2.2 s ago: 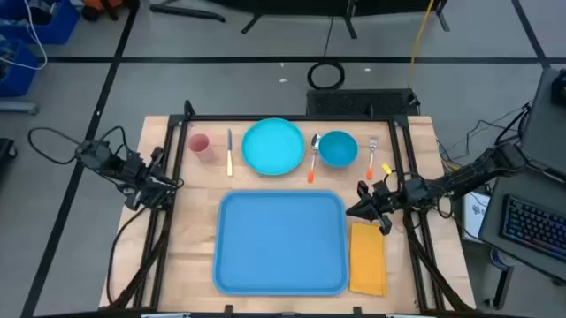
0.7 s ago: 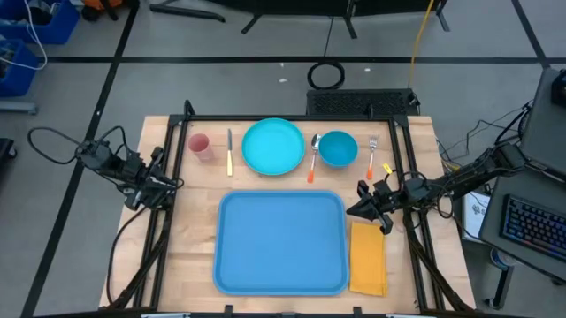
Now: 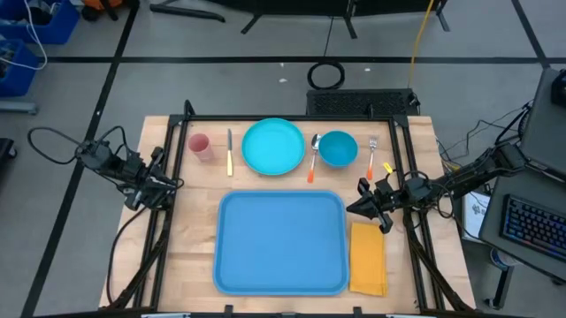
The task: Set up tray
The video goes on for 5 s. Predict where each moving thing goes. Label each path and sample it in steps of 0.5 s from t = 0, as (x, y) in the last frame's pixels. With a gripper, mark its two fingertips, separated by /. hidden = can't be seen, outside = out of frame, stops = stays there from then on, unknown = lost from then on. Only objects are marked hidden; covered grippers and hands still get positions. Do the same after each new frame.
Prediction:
robot's left gripper: (180, 186)/(179, 189) (180, 186)/(179, 189) (180, 186)/(179, 189) (177, 177)/(175, 180) (182, 157)/(182, 160) (204, 168)/(204, 171) (223, 182)/(224, 185) stops
robot's right gripper: (347, 211)/(347, 211) (346, 211)/(346, 211) (344, 207)/(344, 207) (343, 193)/(343, 193) (347, 175)/(347, 175) (347, 173)/(347, 173) (328, 181)/(328, 181) (306, 176)/(306, 176) (304, 184)/(304, 184) (294, 186)/(293, 178) (293, 178)/(292, 167)

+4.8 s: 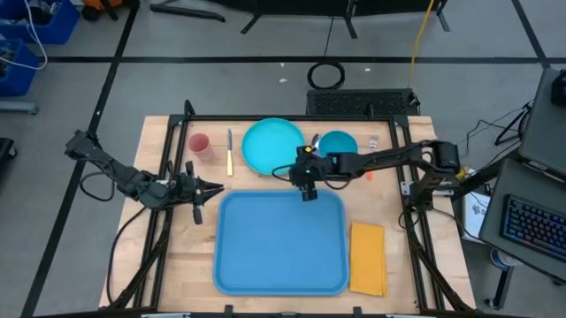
teal plate: (273, 147) (273, 147) (273, 147) (273, 147) (273, 147) (273, 146) (274, 144) (275, 142) (272, 152) (269, 161) (272, 180)
robot's right gripper: (292, 180)/(291, 168) (292, 177)/(290, 167) (288, 176)/(286, 166) (287, 176)/(285, 166) (287, 175)/(285, 167) (286, 171)/(286, 171) (286, 170)/(286, 170) (283, 172)/(283, 172) (278, 178)/(278, 178) (281, 195)/(281, 195) (289, 216)/(289, 216)

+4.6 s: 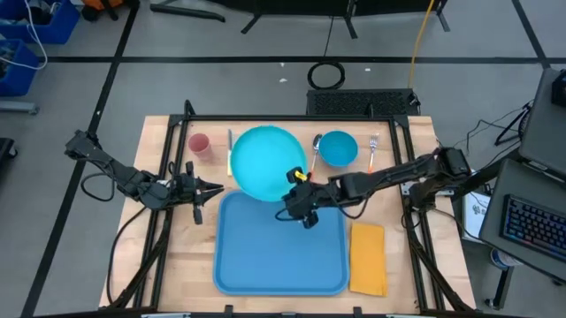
teal plate: (268, 163) (273, 184) (279, 204) (282, 218) (283, 226) (283, 233) (284, 236) (283, 239) (282, 246) stops
robot's right gripper: (283, 199)/(283, 199) (290, 222)/(290, 222) (297, 236)/(297, 236) (303, 251)/(303, 251) (303, 255)/(303, 255) (305, 262)/(305, 262) (303, 266)/(303, 266) (301, 270)/(301, 270) (301, 278)/(301, 278) stops

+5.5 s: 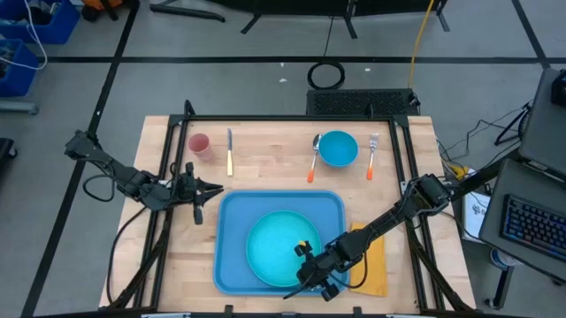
robot's right gripper: (304, 282)/(303, 280) (303, 281)/(302, 278) (301, 283)/(297, 276) (300, 283)/(296, 273) (296, 258)/(295, 250) (308, 214)/(309, 204) (318, 193)/(321, 181) (326, 182)/(329, 171) (330, 173)/(333, 162) stops

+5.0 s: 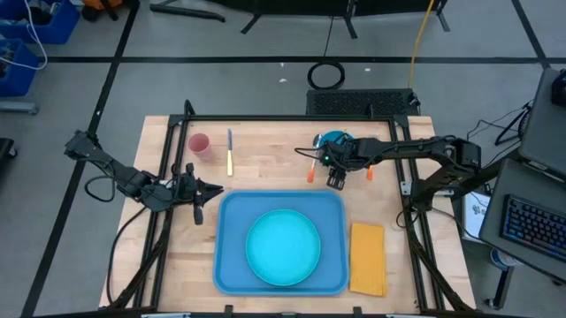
blue bowl: (338, 148) (340, 150) (337, 151) (330, 153) (321, 164) (310, 181) (298, 198) (290, 213) (283, 228) (281, 233) (285, 235)
robot's right gripper: (333, 170)/(336, 161) (334, 169)/(334, 168) (333, 169)/(333, 169) (327, 173)/(327, 173) (315, 181)/(315, 181) (305, 201)/(305, 201) (304, 222)/(304, 222) (302, 243)/(302, 243) (293, 253)/(293, 253) (290, 255)/(290, 255) (295, 257)/(295, 257)

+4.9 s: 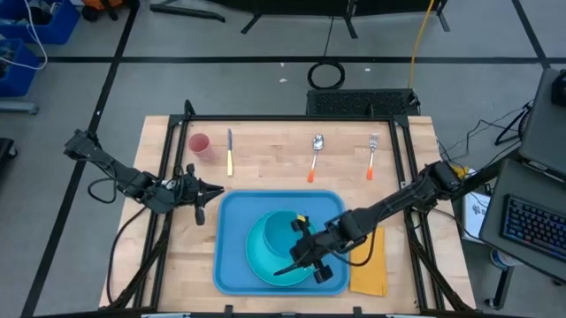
blue bowl: (286, 234) (284, 238) (284, 241) (284, 243) stops
robot's right gripper: (295, 257)/(295, 257) (295, 260)/(295, 260) (296, 263)/(296, 263) (296, 266)/(296, 266) (295, 267)/(295, 267) (295, 269)/(295, 268) stops

